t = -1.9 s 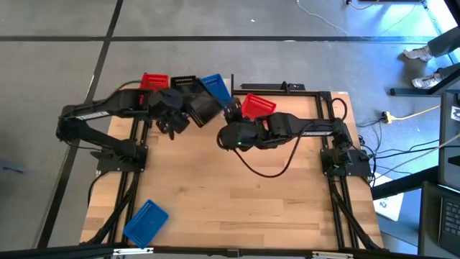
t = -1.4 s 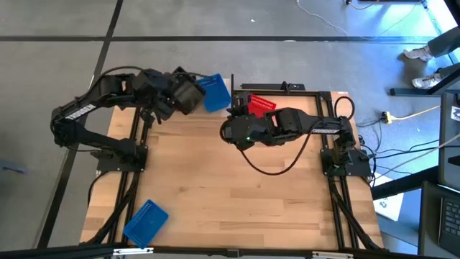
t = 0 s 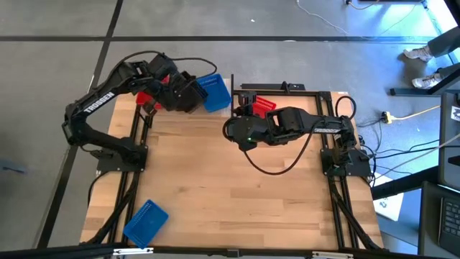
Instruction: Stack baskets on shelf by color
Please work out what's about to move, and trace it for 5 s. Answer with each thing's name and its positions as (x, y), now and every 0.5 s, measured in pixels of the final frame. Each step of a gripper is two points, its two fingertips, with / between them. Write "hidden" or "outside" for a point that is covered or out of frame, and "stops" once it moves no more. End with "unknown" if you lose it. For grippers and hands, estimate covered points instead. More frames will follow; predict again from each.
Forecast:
robot's left gripper: (176, 99)/(176, 99) (176, 90)/(176, 90) (183, 84)/(183, 84) (186, 85)/(186, 85) (184, 86)/(184, 86) (184, 91)/(185, 91) (186, 92)/(189, 92) (184, 95)/(186, 96) (177, 145)/(178, 147) (161, 173)/(162, 176) (155, 180)/(157, 182)
robot's right gripper: (233, 117)/(233, 110) (233, 112)/(234, 105) (234, 110)/(234, 103) (233, 114)/(233, 107) (232, 114)/(233, 107) (232, 114)/(233, 107) (232, 115)/(232, 108) (243, 113)/(244, 106) (253, 125)/(254, 119) (259, 130)/(260, 124) (258, 121)/(260, 116)

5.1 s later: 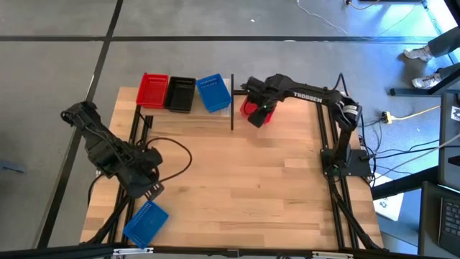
red plastic basket: (258, 109) (257, 109) (257, 109) (260, 116) (263, 123) (233, 154) (229, 175) (229, 176) (229, 176) (227, 175) (222, 169)
robot's left gripper: (156, 179)/(157, 182) (162, 172)/(164, 174) (172, 157)/(173, 160) stops
robot's right gripper: (260, 118)/(263, 114) (261, 121)/(264, 118) (260, 121)/(263, 117) (260, 117)/(260, 116) (265, 134)/(265, 134) (245, 157)/(245, 157) (231, 167)/(231, 167) (230, 168)/(230, 168) (230, 169)/(228, 167) (235, 177)/(232, 174) (234, 177)/(234, 177)

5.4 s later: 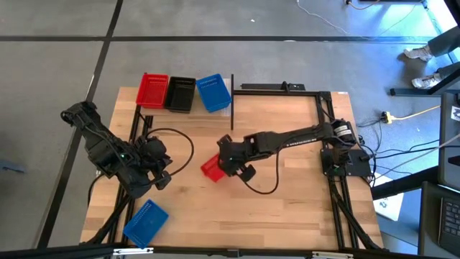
robot's left gripper: (171, 159)/(173, 162) (171, 159)/(173, 162) (170, 162)/(171, 164) (170, 159)/(172, 161) (172, 146)/(175, 147) (181, 145)/(183, 146) (196, 156)/(198, 158) (201, 157)/(202, 159) (201, 158)/(203, 160) (205, 160)/(206, 161) (207, 162)/(208, 163)
robot's right gripper: (226, 163)/(226, 163) (221, 159)/(221, 159) (225, 167)/(223, 164) (221, 164)/(219, 160) (229, 166)/(226, 162) (241, 167)/(239, 163) (244, 165)/(241, 161) (248, 164)/(246, 159) stops

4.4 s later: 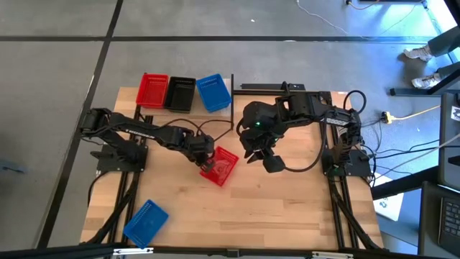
red plastic basket: (218, 166) (218, 166) (218, 166) (214, 168) (203, 160) (171, 118) (151, 91) (147, 82) (150, 83) (152, 85) (154, 87)
robot's left gripper: (204, 160)/(206, 161) (207, 162)/(209, 164) (207, 163)/(209, 165) (208, 164)/(208, 164) (195, 157)/(195, 157) (159, 116)/(159, 116) (136, 93)/(136, 93) (133, 86)/(133, 86) (137, 86)/(137, 86) (140, 85)/(140, 85) (140, 84)/(143, 85)
robot's right gripper: (248, 164)/(246, 159) (248, 164)/(246, 159) (248, 164)/(246, 159) (248, 164)/(246, 159) (248, 164)/(246, 159) (243, 160)/(241, 156) (240, 160)/(238, 155) stops

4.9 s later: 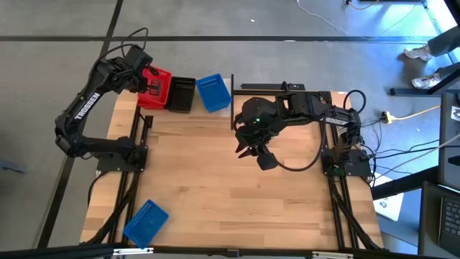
robot's left gripper: (140, 84)/(142, 85) (139, 82)/(142, 83) (140, 78)/(142, 78) (140, 82)/(140, 82) (140, 87)/(140, 87) (148, 104)/(148, 104) (149, 145)/(149, 145) (158, 182)/(158, 182) (146, 198)/(146, 198) (144, 202)/(144, 202) (151, 195)/(150, 198)
robot's right gripper: (239, 158)/(237, 154) (239, 158)/(237, 153) (237, 158)/(235, 153) (237, 158)/(234, 153) (237, 158)/(234, 153) (231, 134)/(230, 128) (231, 125)/(232, 120) stops

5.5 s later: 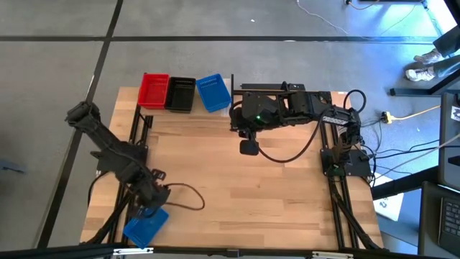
blue plastic basket: (146, 224) (146, 224) (146, 224) (146, 224) (159, 219) (180, 154) (188, 106) (189, 89) stops
robot's left gripper: (154, 200)/(152, 204) (156, 202)/(154, 205) (157, 204)/(155, 208) (157, 205)/(155, 208) (159, 201)/(159, 201) (167, 150)/(167, 150) (174, 94)/(174, 94) (173, 83)/(173, 83) (173, 84)/(173, 84) (174, 84)/(174, 84) (176, 87)/(176, 87)
robot's right gripper: (230, 130)/(231, 125) (230, 130)/(231, 125) (231, 130)/(231, 125) (231, 130)/(231, 125) (232, 130)/(232, 125) (234, 119)/(235, 114) (223, 115)/(224, 110) (207, 102)/(210, 97) (201, 98)/(204, 93) (200, 92)/(203, 87) (202, 85)/(205, 81)

